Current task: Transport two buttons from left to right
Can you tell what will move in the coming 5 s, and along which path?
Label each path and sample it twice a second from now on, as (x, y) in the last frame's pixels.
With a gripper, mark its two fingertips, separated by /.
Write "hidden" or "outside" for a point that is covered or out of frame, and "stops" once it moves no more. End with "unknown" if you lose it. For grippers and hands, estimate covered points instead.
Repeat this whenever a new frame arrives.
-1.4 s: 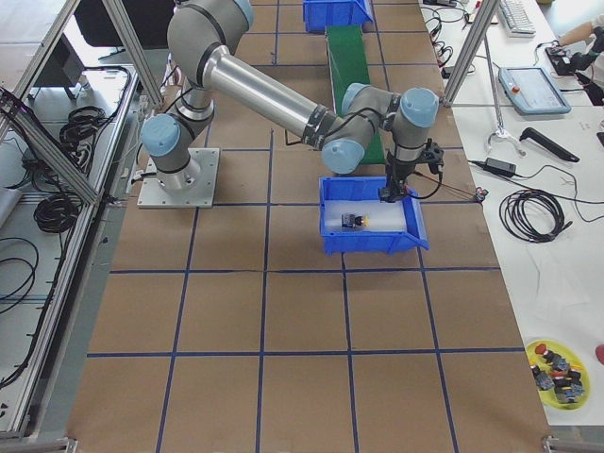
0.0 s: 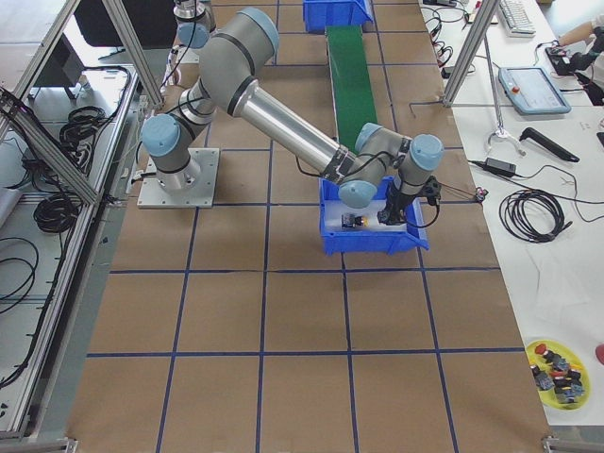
robot's right gripper: (387, 213)/(389, 224) (387, 216)/(389, 228) (387, 216)/(389, 228) (388, 208)/(392, 227) (392, 199)/(396, 218) (392, 166)/(398, 190) (373, 98)/(378, 120) (333, 51)/(335, 69) (311, 48)/(311, 66) (297, 60)/(295, 79) (307, 54)/(306, 73)

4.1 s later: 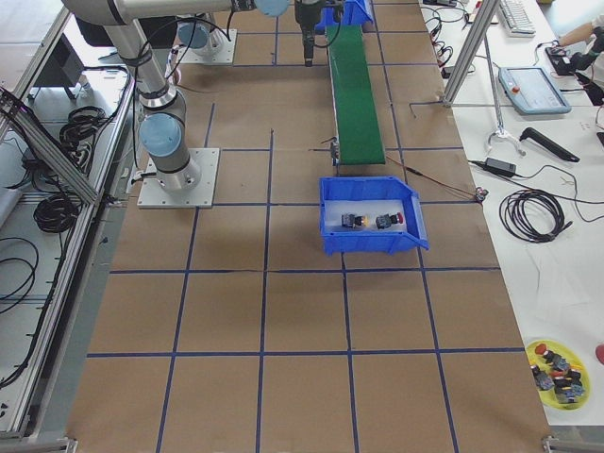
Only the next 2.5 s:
robot's right gripper: (307, 50)/(307, 68) (297, 60)/(295, 79) (307, 54)/(306, 73) stops

